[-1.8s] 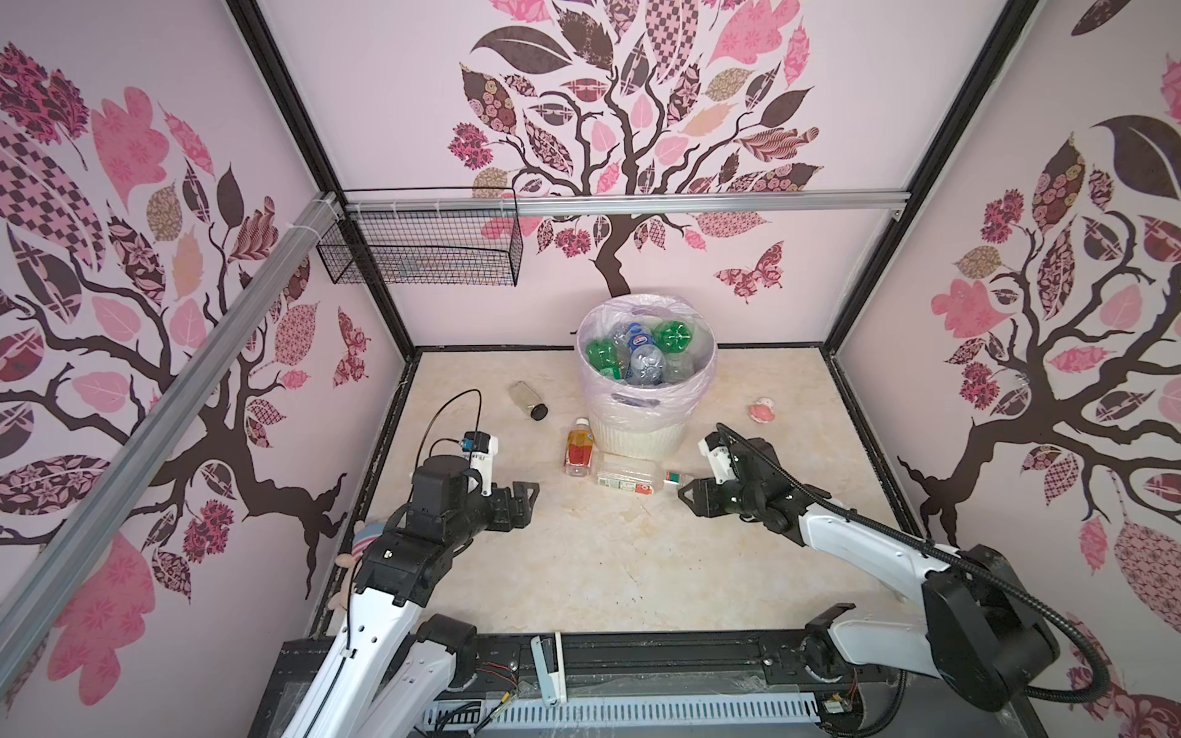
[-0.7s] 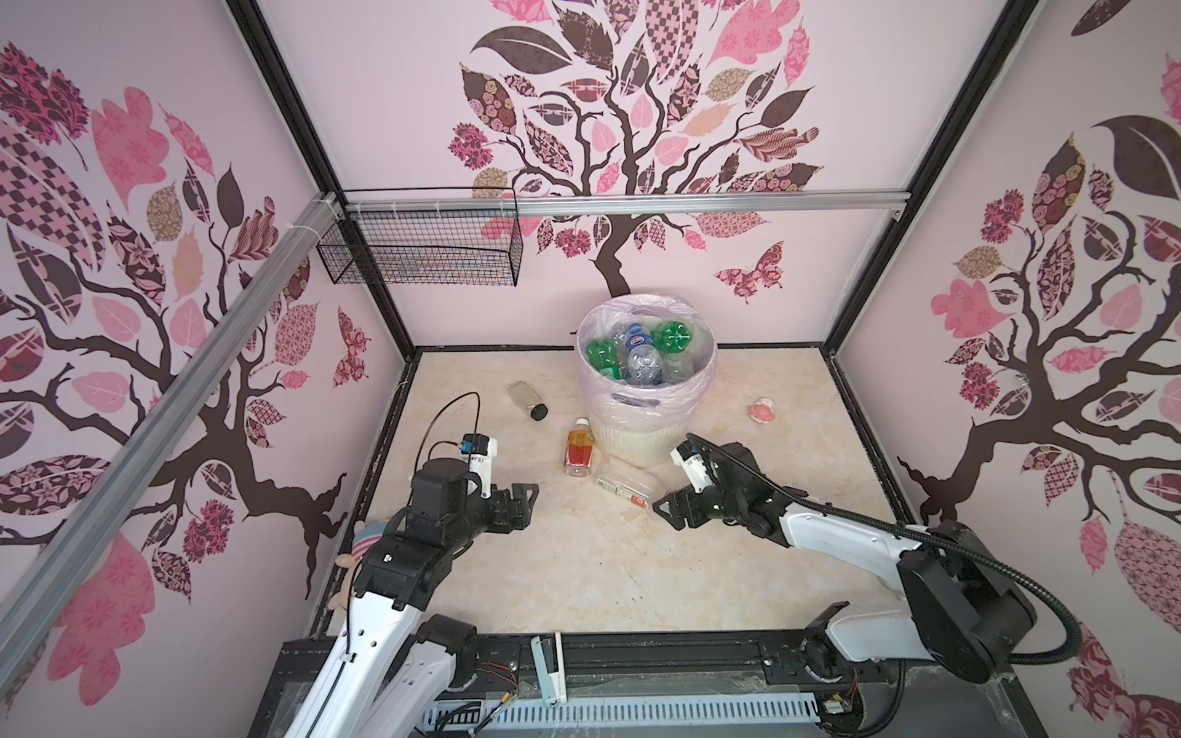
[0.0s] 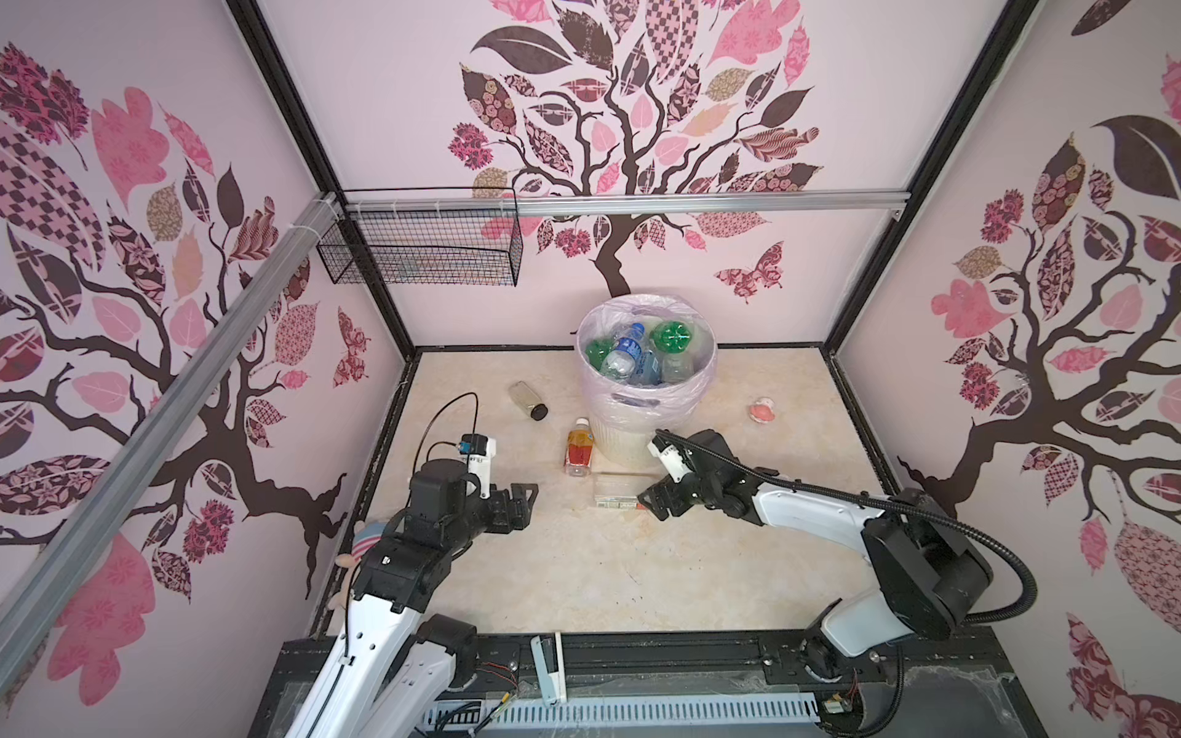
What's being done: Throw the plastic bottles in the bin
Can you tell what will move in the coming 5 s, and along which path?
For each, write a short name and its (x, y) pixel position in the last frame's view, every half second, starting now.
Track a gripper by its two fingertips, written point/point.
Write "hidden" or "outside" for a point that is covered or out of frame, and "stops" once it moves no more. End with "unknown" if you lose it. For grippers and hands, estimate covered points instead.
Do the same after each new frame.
clear bottle with green cap and white label: (627, 491) (618, 494) (615, 493) (616, 494) (615, 475) (612, 400) (612, 339) (630, 334) (649, 342) (653, 354) (653, 360)
robot's right gripper: (639, 500)/(665, 480) (623, 515)/(645, 491) (614, 515)/(636, 490) (604, 510)/(624, 488) (611, 506)/(627, 489) (593, 430)/(609, 409) (606, 328)/(626, 308) (622, 345)/(639, 326) (638, 358)/(655, 335) (638, 349)/(662, 320) (647, 296)/(667, 280)

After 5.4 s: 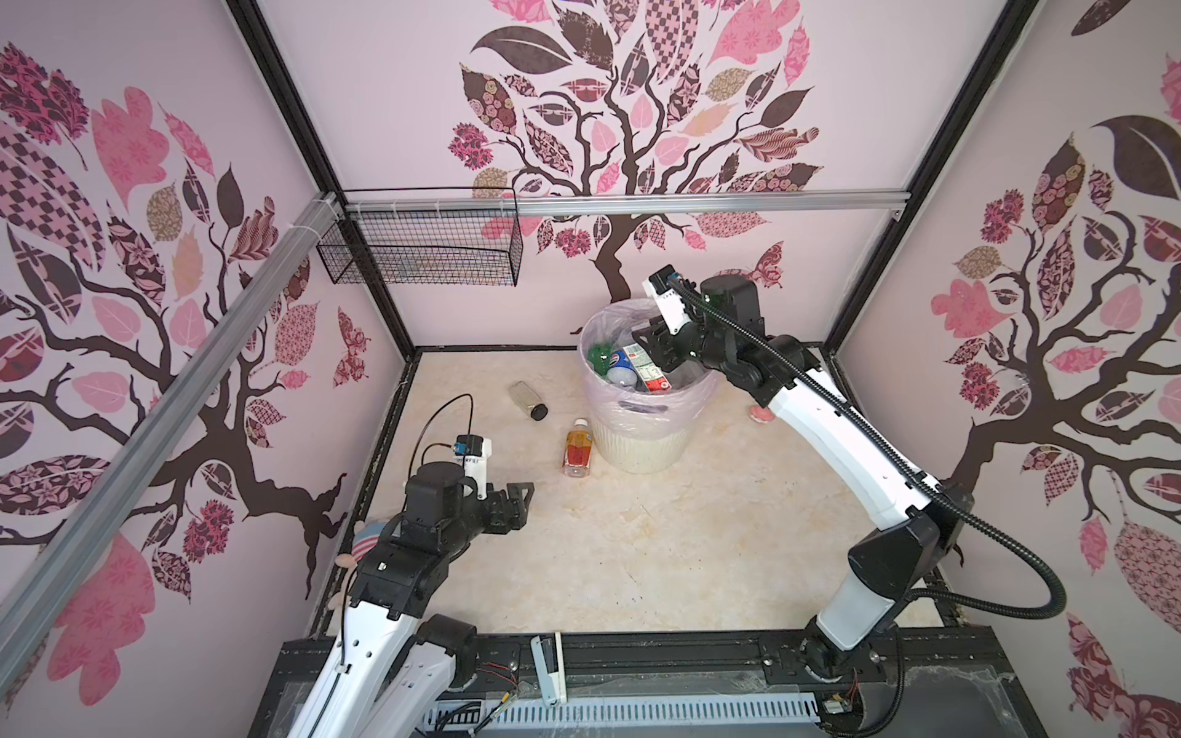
bottle with orange and red label: (579, 446) (579, 446) (579, 446) (579, 446) (579, 446) (579, 446) (579, 446) (577, 445) (562, 429) (539, 386) (557, 339)
robot's left gripper: (495, 486)/(532, 488) (495, 487)/(532, 488) (495, 487)/(532, 488) (496, 487)/(535, 489) (519, 465)/(556, 464) (542, 457)/(575, 457) (558, 451)/(589, 452) (559, 459)/(585, 461) (552, 450)/(573, 452) (522, 406)/(546, 407) (541, 361)/(565, 364)
robot's right gripper: (636, 333)/(652, 322) (643, 344)/(658, 334) (648, 338)/(664, 329) (649, 341)/(674, 328) (705, 402)/(744, 384) (729, 454)/(771, 438) (734, 469)/(777, 454) (734, 471)/(776, 455) (735, 473)/(777, 458) stops

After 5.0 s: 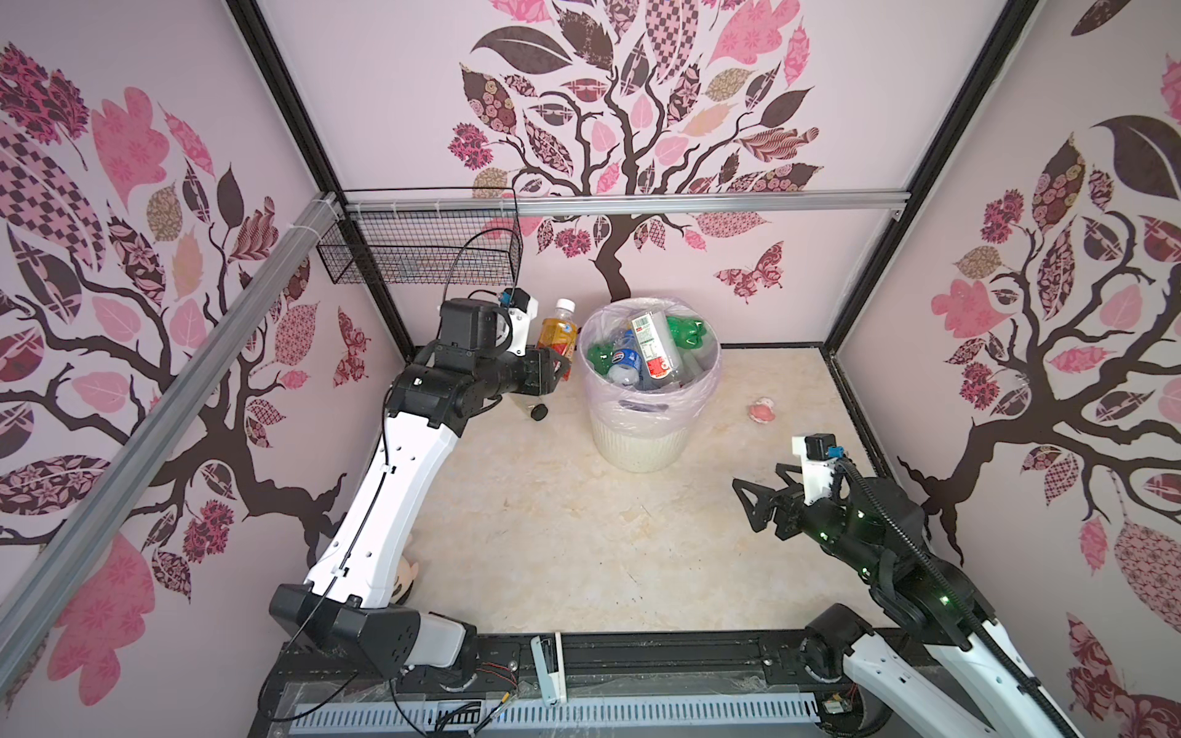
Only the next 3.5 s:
bottle with orange and red label: (557, 339) (578, 342) (599, 345) (613, 339) stops
robot's left gripper: (541, 361)/(565, 364) (583, 353)/(604, 353) (587, 344)/(614, 343) (576, 340)/(610, 339) (519, 373)/(559, 374) (464, 450)/(513, 450) (454, 466)/(500, 460) (441, 461)/(484, 452)
robot's right gripper: (734, 481)/(775, 466) (737, 484)/(777, 469) (737, 486)/(778, 471) (737, 486)/(778, 471) (740, 473)/(783, 460) (744, 443)/(794, 441) (761, 444)/(809, 451) (781, 445)/(826, 459)

